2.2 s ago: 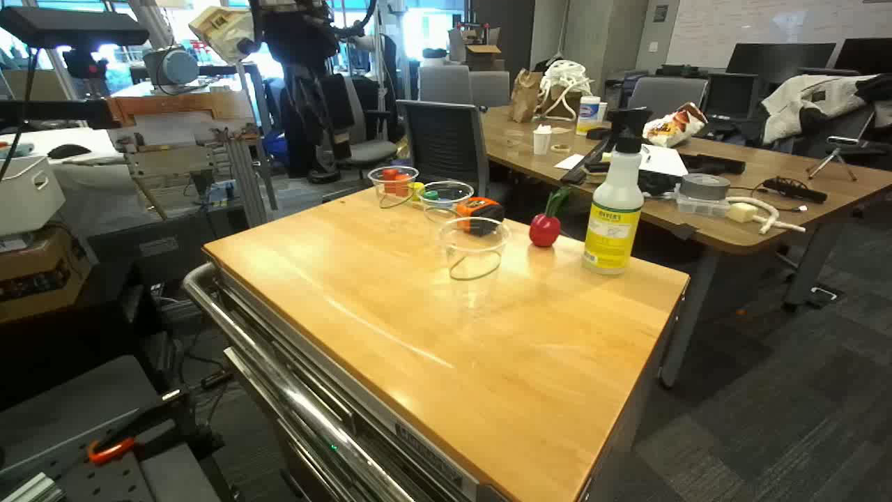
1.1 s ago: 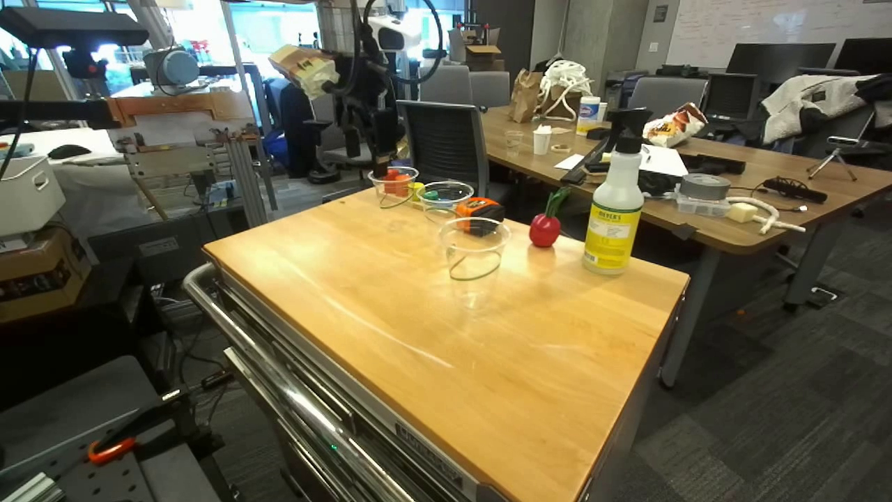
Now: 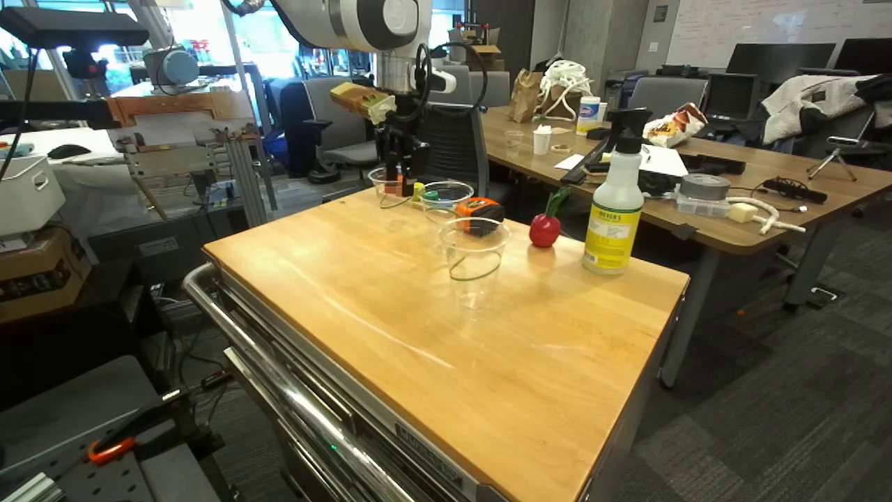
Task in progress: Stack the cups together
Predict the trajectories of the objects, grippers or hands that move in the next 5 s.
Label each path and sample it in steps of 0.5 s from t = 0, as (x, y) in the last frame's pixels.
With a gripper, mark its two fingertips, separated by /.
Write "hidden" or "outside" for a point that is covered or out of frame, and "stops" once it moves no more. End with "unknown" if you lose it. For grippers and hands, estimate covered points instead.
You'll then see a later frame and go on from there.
clear plastic cup: (396, 195) (390, 191) (390, 174) (413, 117) (427, 130) (439, 148) (438, 170) (438, 199) (443, 213) stops
gripper: (408, 196)/(392, 187) (403, 192)/(401, 191) (397, 174)/(396, 173) (419, 113)/(418, 112) (432, 104)/(431, 104) (444, 139)/(443, 138) (438, 165)/(437, 163) (430, 181)/(426, 171) (433, 186)/(419, 165) (434, 216)/(416, 195) (442, 228)/(428, 209)

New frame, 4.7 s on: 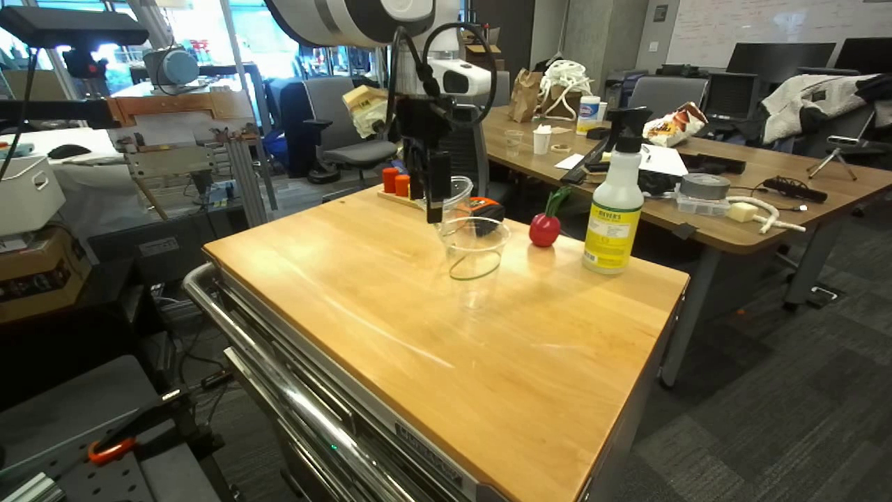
clear plastic cup: (447, 211) (441, 217) (446, 201) (451, 182) (445, 92) (407, 103) (428, 133) (450, 158) (464, 180) (470, 199) (473, 239)
clear plastic cup: (447, 215) (443, 221) (447, 205) (451, 187) (445, 96) (407, 108) (428, 138) (450, 164) (464, 186) (470, 205) (473, 244)
gripper: (435, 223)/(418, 201) (449, 226)/(439, 212) (459, 217)/(459, 216) (451, 193)/(451, 192) (442, 101)/(442, 99) (398, 100)/(399, 98) (404, 169)/(405, 167) (443, 169)/(444, 167) (459, 193)/(459, 191) (464, 216)/(465, 214) (465, 226)/(467, 218)

